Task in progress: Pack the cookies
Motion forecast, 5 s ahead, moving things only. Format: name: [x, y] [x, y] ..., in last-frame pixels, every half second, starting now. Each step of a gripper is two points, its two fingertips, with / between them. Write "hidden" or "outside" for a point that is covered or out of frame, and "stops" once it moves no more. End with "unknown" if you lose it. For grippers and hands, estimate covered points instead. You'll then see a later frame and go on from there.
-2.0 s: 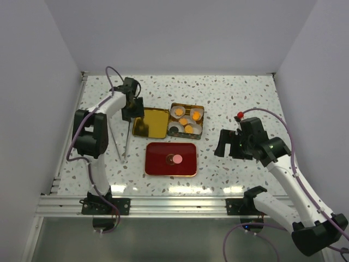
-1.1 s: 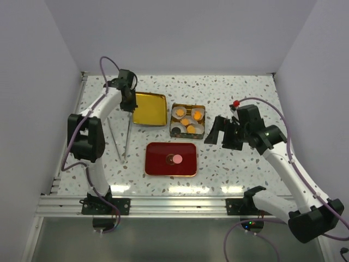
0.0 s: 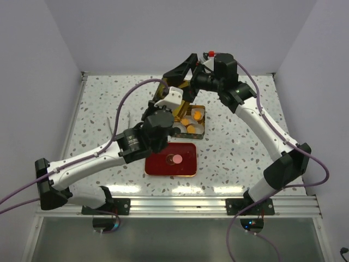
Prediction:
green Christmas tin lid with gold underside: [172, 100] [162, 97] [158, 99] [156, 96] [155, 95] [164, 94] [192, 102] [193, 108] [194, 113] [195, 115] [194, 116]
robot's left gripper: [152, 100]/[152, 100] [141, 99]/[141, 99] [141, 100]/[141, 100] [147, 102]/[147, 102] [147, 106]/[149, 107] [160, 101]/[172, 111] [158, 93]/[175, 104] [159, 106]/[170, 106] [160, 114]/[171, 112] [159, 121]/[169, 118] [161, 124]/[170, 120]
robot's right gripper: [165, 75]/[172, 92] [166, 76]/[172, 93] [165, 77]/[171, 95] [167, 83]/[168, 87] [168, 83]/[169, 84] [175, 79]/[175, 80] [202, 93]/[203, 94] [200, 100]/[201, 100] [203, 106]/[203, 106] [204, 109]/[205, 109] [206, 114]/[206, 114]

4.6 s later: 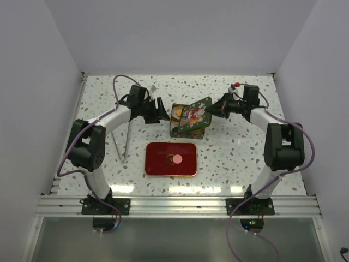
green Christmas tin lid with gold underside: [195, 115] [194, 117] [192, 122] [191, 121] [189, 118] [187, 117] [185, 117] [184, 117] [183, 114] [181, 112] [180, 108]
square tin filled with cookies: [188, 121] [188, 121] [188, 121] [188, 121] [187, 121] [186, 121] [185, 120] [184, 120] [183, 117] [181, 114] [180, 110]
robot's left gripper: [160, 122]/[169, 119] [162, 124]/[170, 121] [162, 124]/[171, 121] [162, 124]/[171, 121] [163, 125]/[172, 121] [165, 124]/[173, 121] [166, 126]/[173, 123] [168, 125]/[171, 124] [166, 127]/[174, 123] [165, 123]/[174, 119] [164, 112]/[173, 108]
robot's right gripper: [205, 111]/[206, 111] [206, 115]/[207, 116] [206, 123]/[209, 128] [206, 121]/[209, 125] [204, 116]/[207, 120] [201, 117]/[203, 121] [199, 113]/[203, 119] [196, 113]/[201, 119] [195, 114]/[200, 120] [193, 110]/[198, 116] [191, 101]/[196, 107]

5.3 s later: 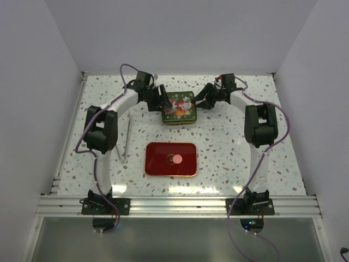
green Christmas tin lid with gold underside: [179, 107] [179, 117] [179, 122] [179, 122] [180, 125] [180, 126] [180, 123] [178, 113] [176, 107] [176, 109] [172, 111]
square tin filled with cookies: [179, 110] [178, 111] [176, 112] [175, 112] [175, 112] [175, 112] [175, 112] [175, 113] [175, 113] [174, 114] [170, 116]
robot's left gripper: [162, 110]/[172, 106] [162, 121]/[171, 117] [162, 126]/[171, 122] [162, 124]/[171, 120] [163, 126]/[171, 121] [164, 129]/[173, 124] [165, 127]/[174, 122] [164, 118]/[172, 113] [161, 111]/[170, 106] [160, 113]/[169, 108] [159, 117]/[171, 110]
robot's right gripper: [192, 101]/[195, 106] [192, 112]/[195, 117] [191, 116]/[195, 120] [191, 108]/[194, 113] [191, 117]/[195, 122] [192, 120]/[196, 125] [191, 118]/[195, 123] [188, 101]/[192, 106] [186, 97]/[189, 102] [185, 97]/[188, 103] [183, 103]/[186, 108]

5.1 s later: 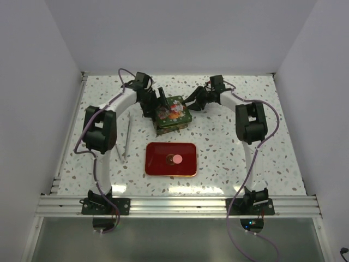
green Christmas tin lid with gold underside: [172, 112] [169, 112] [169, 112] [167, 113] [165, 113] [165, 114] [164, 115] [162, 117] [160, 118] [159, 121] [159, 122]
square tin filled with cookies: [170, 117] [168, 117] [168, 117] [167, 117] [166, 117] [166, 117] [165, 120] [162, 122] [160, 122] stops
robot's left gripper: [157, 117]/[170, 110] [150, 117]/[165, 111] [142, 121]/[157, 115] [147, 120]/[160, 114] [148, 119]/[159, 114] [148, 120]/[156, 116] [148, 123]/[154, 119] [145, 128]/[157, 120] [142, 128]/[154, 120] [137, 127]/[150, 119] [136, 128]/[148, 119]
robot's right gripper: [182, 103]/[185, 108] [180, 104]/[183, 109] [180, 104]/[183, 109] [179, 105]/[182, 110] [176, 106]/[179, 110] [175, 106]/[179, 111] [174, 109]/[179, 115] [170, 112]/[177, 119] [168, 110]/[176, 118] stops

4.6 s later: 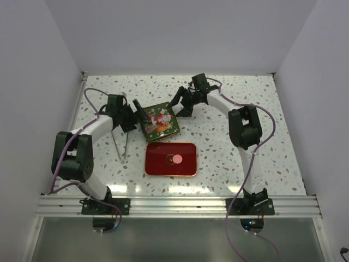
green Christmas tin lid with gold underside: [159, 121] [159, 122] [160, 126] [160, 126] [160, 126] [160, 126] [160, 126] [158, 124] [155, 120] [153, 117] [153, 121]
robot's left gripper: [136, 127]/[149, 118] [136, 128]/[148, 119] [138, 119]/[149, 111] [138, 118]/[149, 110] [135, 116]/[146, 108] [133, 107]/[144, 99] [137, 106]/[148, 99] [143, 104]/[153, 97] [145, 105]/[155, 98] [145, 107]/[154, 101] [141, 114]/[150, 106]
robot's right gripper: [167, 108]/[175, 116] [167, 107]/[175, 115] [165, 102]/[172, 109] [170, 103]/[177, 111] [184, 113]/[192, 120] [177, 139]/[180, 141] [172, 146]/[174, 147] [170, 148]/[172, 149] [164, 139]/[166, 139] stops

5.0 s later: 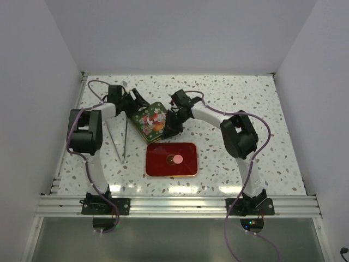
green Christmas tin lid with gold underside: [153, 121] [154, 123] [156, 124] [157, 123] [158, 122] [162, 121] [170, 120] [169, 119] stops
square tin filled with cookies: [153, 123] [154, 126] [155, 126] [156, 126] [157, 125] [162, 124] [170, 123] stops
robot's left gripper: [141, 114]/[150, 106] [140, 118]/[149, 109] [143, 122]/[152, 112] [143, 121]/[152, 112] [145, 118]/[150, 113] [150, 117]/[153, 114] [153, 129]/[161, 120] [152, 135]/[162, 125] [146, 136]/[156, 125] [150, 124]/[151, 123] [161, 121]/[161, 121]
robot's right gripper: [163, 136]/[165, 137] [166, 137]/[168, 137] [169, 132]/[171, 133] [171, 130]/[173, 130] [171, 129]/[173, 130] [178, 124]/[180, 125] [185, 119]/[187, 120] [182, 114]/[186, 116] [180, 114]/[185, 116] stops

